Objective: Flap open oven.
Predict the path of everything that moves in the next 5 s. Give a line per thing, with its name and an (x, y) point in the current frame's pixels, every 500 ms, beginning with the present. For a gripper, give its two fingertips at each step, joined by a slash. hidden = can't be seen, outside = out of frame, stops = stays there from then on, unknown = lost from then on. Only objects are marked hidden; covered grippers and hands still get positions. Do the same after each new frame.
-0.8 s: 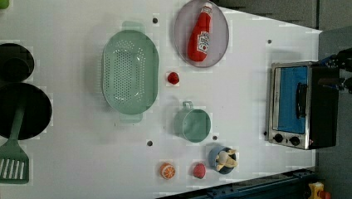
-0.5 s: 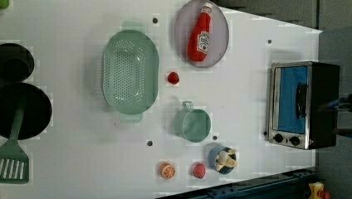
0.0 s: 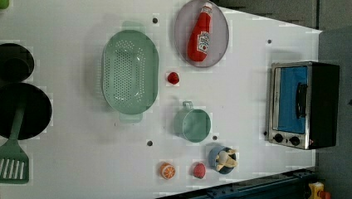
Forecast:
blue oven door with black handle: (292, 100) (292, 100) (292, 100) (292, 100) (292, 100) (292, 100) (292, 100) (291, 100) (288, 100) (280, 100) (269, 99)
robot gripper: outside (327, 115)/(330, 119) (322, 112)/(325, 116) (320, 109)/(322, 112) (316, 106)/(318, 110) (310, 105)/(312, 109) (304, 104)/(305, 108) (300, 102)/(300, 105) (291, 100)/(292, 104) (275, 98)/(275, 101) (255, 98)/(256, 102)

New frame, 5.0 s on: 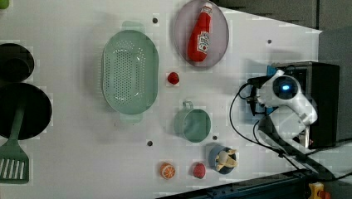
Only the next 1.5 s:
robot gripper: (254, 98)/(254, 102) (249, 99)/(250, 102) (247, 96)/(248, 100) (254, 79)/(253, 87)

